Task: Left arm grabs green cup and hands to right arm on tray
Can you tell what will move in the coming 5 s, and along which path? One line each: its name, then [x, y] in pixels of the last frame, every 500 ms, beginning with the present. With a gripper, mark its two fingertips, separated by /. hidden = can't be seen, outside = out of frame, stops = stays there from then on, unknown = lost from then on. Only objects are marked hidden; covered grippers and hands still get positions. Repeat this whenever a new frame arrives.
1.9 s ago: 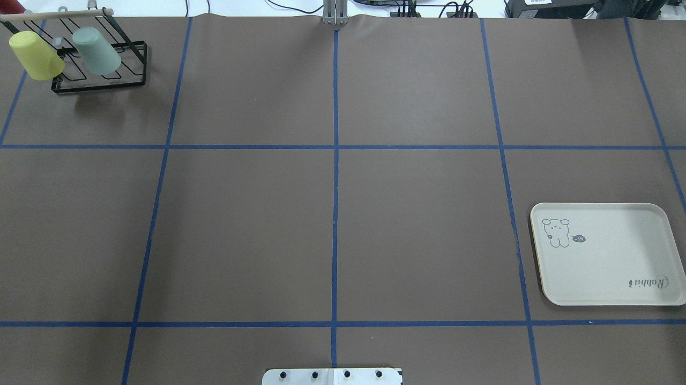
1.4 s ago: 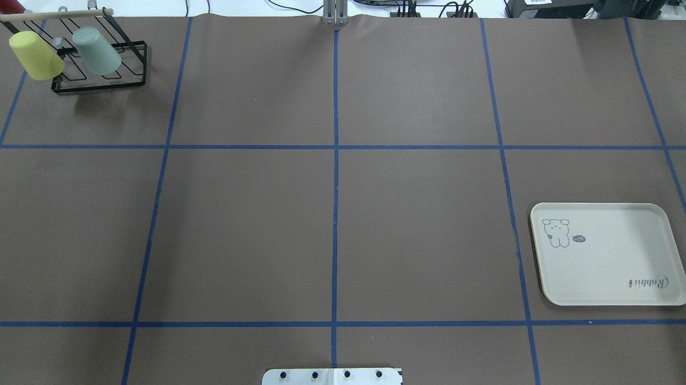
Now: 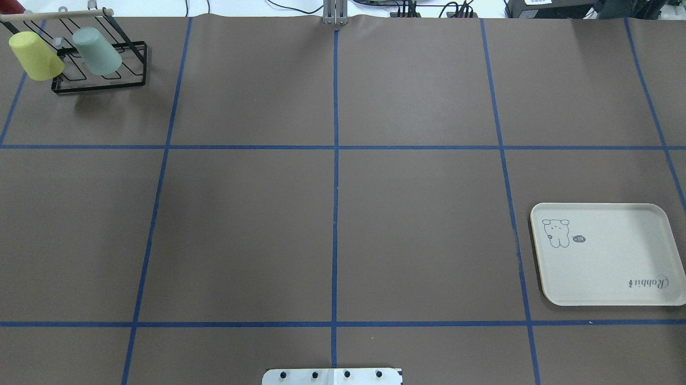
robot's left gripper: outside/[3, 29] [49, 29]/[85, 41] [64, 30]/[99, 40] [75, 29]/[110, 39] [83, 37]/[117, 47] [81, 39]/[116, 49] [78, 37]/[113, 47] [81, 37]/[112, 47] [83, 39]/[111, 48] [86, 40]/[110, 48] [79, 27]/[104, 34]

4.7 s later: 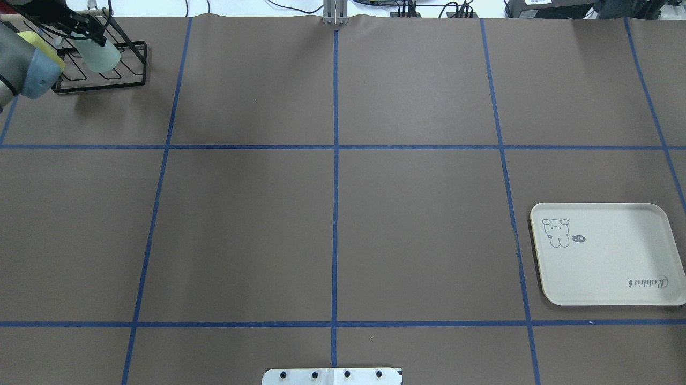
pale green cup: [94, 48] [81, 38] [68, 27] [59, 18] [78, 7] [111, 2] [137, 5] [162, 7] [214, 29] [258, 56] [284, 78]
robot's left gripper: [85, 38]/[109, 45] [74, 21]/[98, 27] [55, 11]/[78, 16] [44, 8]/[65, 9] outside outside outside [152, 8]/outside [194, 31]/outside [235, 67]/[249, 29] [260, 89]/[276, 48]
robot's right gripper: outside outside outside outside outside outside outside [649, 40]/[655, 68] [608, 21]/[600, 57] [532, 44]/[514, 78] [448, 50]/[428, 89]

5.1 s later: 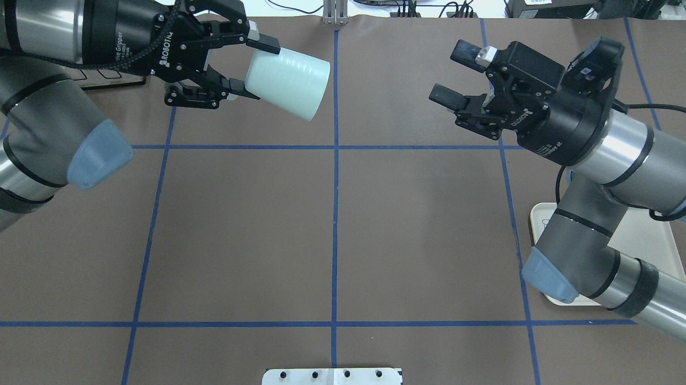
pale green cup: [287, 82] [300, 95] [311, 114] [322, 127] [331, 131] [332, 132] [333, 130] [334, 129] [334, 127] [353, 128] [378, 116]
robot's left gripper: [263, 93]/[279, 52] [271, 101]/[287, 58] [282, 120]/[299, 78] [291, 135]/[309, 92] [299, 140]/[317, 98] [299, 139]/[317, 97] [300, 139]/[318, 96] [300, 139]/[318, 96] [293, 140]/[318, 80] [288, 125]/[311, 68] [270, 111]/[292, 57]
robot's right gripper: [435, 52]/[415, 91] [392, 73]/[373, 112] [375, 74]/[356, 115] [370, 74]/[352, 115] [367, 77]/[349, 115] [363, 90]/[347, 124] [363, 93]/[347, 124] [350, 103]/[345, 114] [348, 110]/[347, 111] [367, 114]/[366, 115] [389, 97]/[388, 99]

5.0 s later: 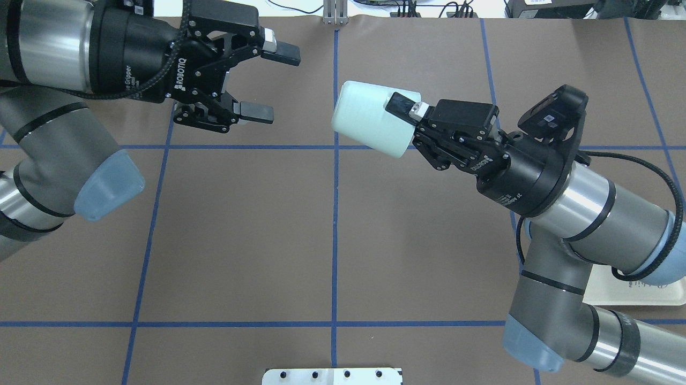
pale green cup: [376, 118] [400, 96] [439, 83] [508, 85] [561, 94] [609, 129] [615, 145] [619, 173] [623, 202] [627, 230] [618, 236]
robot's left gripper: [272, 112]/[294, 57] [238, 96]/[259, 52] [192, 86]/[220, 65] [107, 69]/[141, 69] outside/[33, 76] outside outside outside outside outside outside
robot's right gripper: [388, 100]/[387, 101] [396, 76]/[396, 77] [446, 56]/[446, 58] [514, 53]/[515, 54] [564, 93]/[565, 94] [596, 122]/[597, 122] [601, 139]/[602, 139] [614, 180]/[616, 180] [620, 213]/[621, 213] [611, 233]/[612, 233] [591, 229]/[609, 227]

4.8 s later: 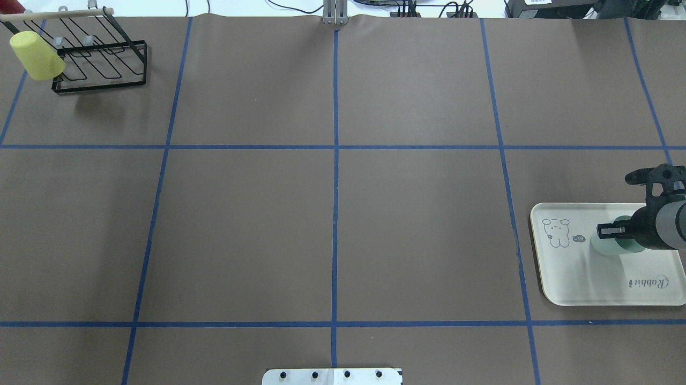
robot's right gripper: [599, 231]/[609, 230] [583, 223]/[620, 220] [609, 207]/[652, 201] [665, 191]/outside outside outside outside outside outside outside outside

